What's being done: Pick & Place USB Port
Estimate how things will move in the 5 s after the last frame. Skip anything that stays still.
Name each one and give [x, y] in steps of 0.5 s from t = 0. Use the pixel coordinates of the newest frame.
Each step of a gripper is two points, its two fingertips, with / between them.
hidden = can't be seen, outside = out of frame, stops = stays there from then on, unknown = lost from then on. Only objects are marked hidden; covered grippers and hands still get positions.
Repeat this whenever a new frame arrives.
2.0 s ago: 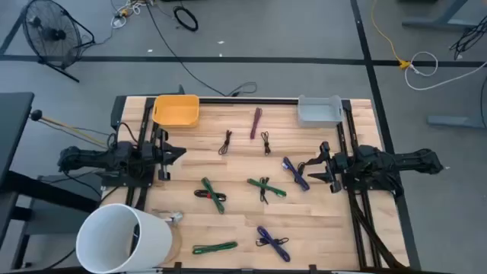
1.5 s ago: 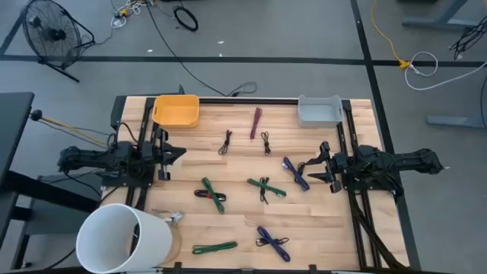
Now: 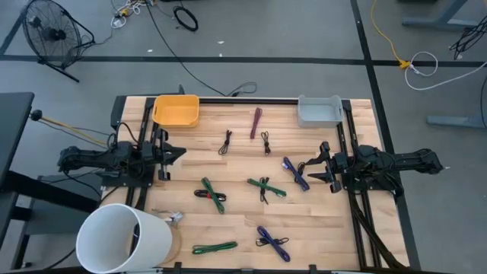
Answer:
green cable bundle: [213, 196] [213, 196] [213, 196] [213, 196] [213, 196] [213, 196] [213, 196] [213, 196] [214, 195] [218, 194] [214, 169]
robot's left gripper: [187, 150]/[187, 151] [186, 149]/[187, 150] [186, 152]/[186, 153] [186, 152]/[186, 153] [193, 160]/[192, 160] [209, 151]/[209, 156] [218, 177]/[214, 187] [214, 186]/[211, 195] [213, 189]/[210, 195] [213, 193]/[213, 193] [209, 167]/[209, 167]
robot's right gripper: [308, 175]/[305, 165] [308, 174]/[305, 164] [314, 168]/[311, 159] [315, 165]/[312, 155] [313, 151]/[312, 142] stops

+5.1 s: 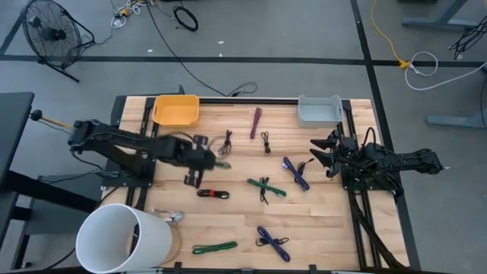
green cable bundle: [212, 162] [187, 116] [180, 108] [178, 107] [177, 112] stops
robot's left gripper: [206, 159]/[206, 160] [180, 116]/[180, 117] [172, 105]/[172, 105] [172, 108]/[172, 108] [171, 108]/[171, 109] [171, 108]/[172, 111] [172, 107]/[174, 112] [190, 122]/[193, 128] [212, 160]/[211, 166] [213, 182]/[212, 189] [210, 193]/[209, 199]

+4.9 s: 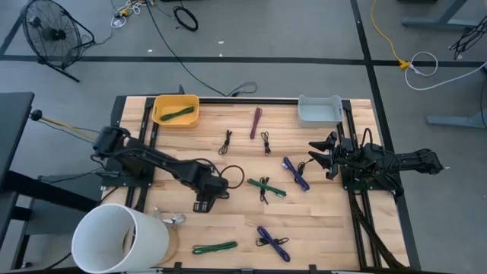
black cable with red strap: [213, 194] [214, 194] [235, 176] [257, 159] [279, 141] [291, 150] [291, 149] [291, 150] [291, 148] [292, 144] [292, 142]
robot's left gripper: [211, 191]/[210, 197] [211, 193]/[210, 199] [213, 195]/[213, 195] [250, 172]/[250, 172] [281, 145]/[281, 146] [292, 154]/[292, 154] [293, 154]/[292, 154] [292, 155]/[292, 155] [292, 155]/[292, 155] [293, 153]/[292, 154] [292, 144]/[290, 154]
robot's right gripper: [308, 152]/[309, 144] [308, 152]/[309, 144] [308, 152]/[309, 144] [309, 152]/[309, 144] [313, 153]/[312, 144] [313, 150]/[313, 140] [304, 148]/[304, 139] [291, 149]/[292, 140] [291, 147]/[291, 147] [295, 140]/[295, 140] [296, 136]/[296, 136]

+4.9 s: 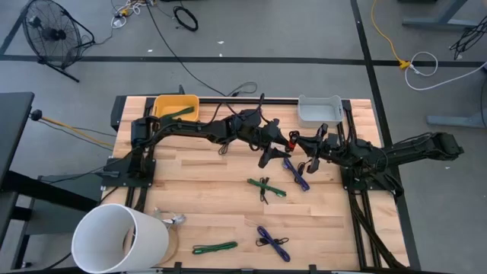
black cable with red strap: [292, 142] hidden hidden hidden hidden hidden hidden [317, 107] [312, 105] stops
robot's right gripper: [295, 137]/[295, 137] [311, 121]/[311, 121] [329, 103]/[329, 103] [332, 100]/[332, 100] [329, 103]/[331, 102] [323, 103]/[332, 99] [320, 103]/[326, 100] [319, 104]/[329, 100] [316, 105]/[325, 101] [294, 139]/[300, 133] [292, 162]/[295, 157]

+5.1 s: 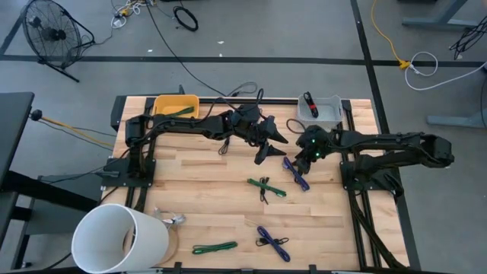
blue cable bundle: [296, 174] [296, 174] [295, 173] [293, 170] [292, 161] [291, 153] [291, 153] [291, 152] [291, 152] [288, 151] [261, 135]
robot's left gripper: [288, 143]/[286, 153] [288, 143]/[286, 153] [288, 143]/[286, 154] [288, 143]/[286, 153] [288, 143]/[286, 153] [288, 141]/[286, 152] [288, 141]/[286, 152] [290, 137]/[287, 148] [289, 139]/[287, 147] [287, 145]/[287, 146] [267, 134]/[267, 135]
robot's right gripper: [292, 165]/[295, 159] [291, 173]/[296, 166] [289, 174]/[291, 170] [287, 166]/[288, 165] [298, 140]/[298, 139] [286, 150]/[286, 149] [286, 149]/[286, 149] [286, 149]/[286, 149] [286, 148]/[286, 148] [285, 149]/[286, 144] [285, 152]/[287, 143]

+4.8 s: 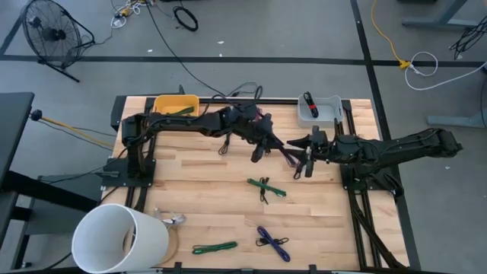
blue cable bundle: [282, 149] [230, 114] hidden hidden hidden hidden hidden hidden [181, 113] stops
robot's left gripper: [283, 145]/[282, 146] [237, 114]/[237, 115] [195, 96]/[196, 97] [185, 99]/[185, 100] [186, 104]/[186, 105] [184, 104]/[186, 110] [188, 108]/[191, 116] [213, 138]/[219, 142] [224, 141]/[229, 145] [223, 144]/[228, 148] [226, 146]/[226, 146]

